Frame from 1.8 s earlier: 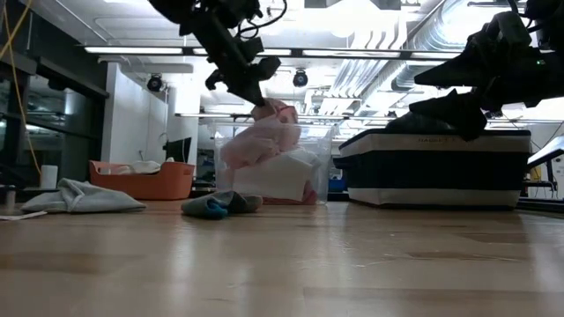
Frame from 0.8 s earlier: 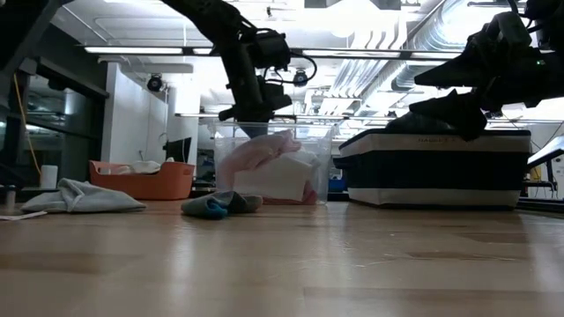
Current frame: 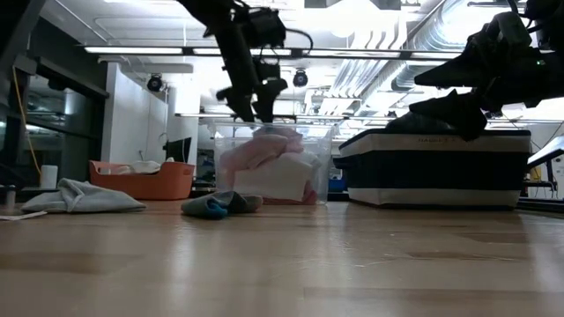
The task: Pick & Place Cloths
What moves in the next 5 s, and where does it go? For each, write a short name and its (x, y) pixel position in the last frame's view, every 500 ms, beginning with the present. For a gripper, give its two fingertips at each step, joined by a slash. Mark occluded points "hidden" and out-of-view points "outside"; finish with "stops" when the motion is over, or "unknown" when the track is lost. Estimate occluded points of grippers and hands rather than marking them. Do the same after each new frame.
light grey cloth: (83, 199) (83, 199) (83, 199) (83, 199) (83, 199) (85, 199) (103, 195) (147, 172) (160, 102) (159, 99) (157, 106)
robot's left gripper: (253, 130)/(269, 131) (241, 93)/(256, 98) (194, 93)/(207, 97) (120, 131)/(128, 131) (74, 163)/(85, 165) (65, 198)/(77, 198) (73, 203)/(76, 203) (135, 175)/(134, 175) (156, 103)/(156, 103) (155, 79)/(155, 79) (148, 107)/(148, 107)

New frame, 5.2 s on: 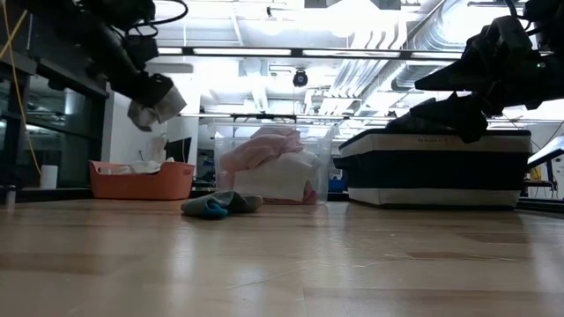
light grey cloth: (156, 106) (159, 145) (155, 167) (154, 166) stops
robot's left gripper: (149, 104)/(149, 104) (153, 139)/(153, 139) (146, 174)/(147, 175) (141, 167)/(154, 169) (134, 145)/(152, 148) (156, 136)/(157, 136) (143, 162)/(143, 162) (145, 143)/(154, 145) (153, 129)/(165, 132) (177, 130)/(166, 127) (208, 158)/(191, 160)

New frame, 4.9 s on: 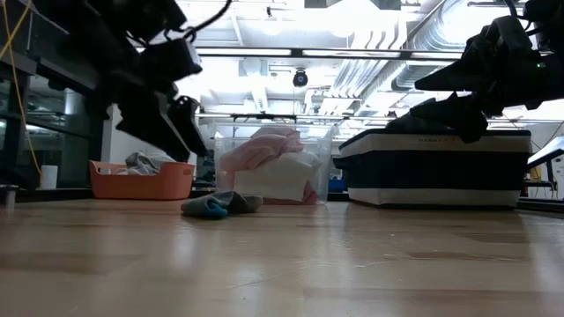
grey and teal sock: (221, 204) (221, 204) (221, 203) (220, 202) (204, 191) (175, 155) (149, 133) (138, 124) (139, 141) (141, 159) (142, 165)
robot's left gripper: (204, 149)/(188, 149) (220, 189)/(203, 195) (214, 205)/(205, 209) (207, 209)/(207, 209) (196, 190)/(196, 190) (179, 147)/(179, 147) (151, 123)/(151, 123) (142, 118)/(142, 118) (143, 119)/(143, 119) (142, 154)/(142, 154) (145, 178)/(145, 178)

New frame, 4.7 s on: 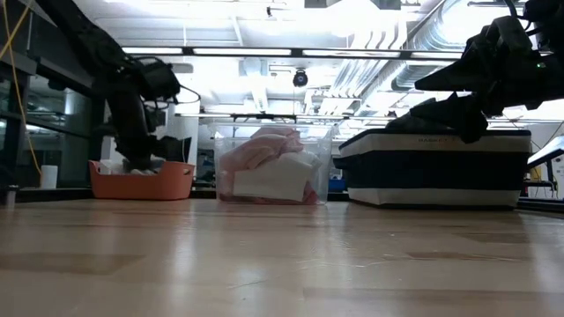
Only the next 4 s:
robot's left gripper: (144, 167)/(145, 167) (144, 176)/(147, 177) (145, 153)/(163, 157) (127, 136)/(147, 141) (141, 133)/(158, 138) (176, 121)/(179, 121) (154, 102)/(145, 96) (146, 81)/(129, 69) (144, 82)/(127, 67)

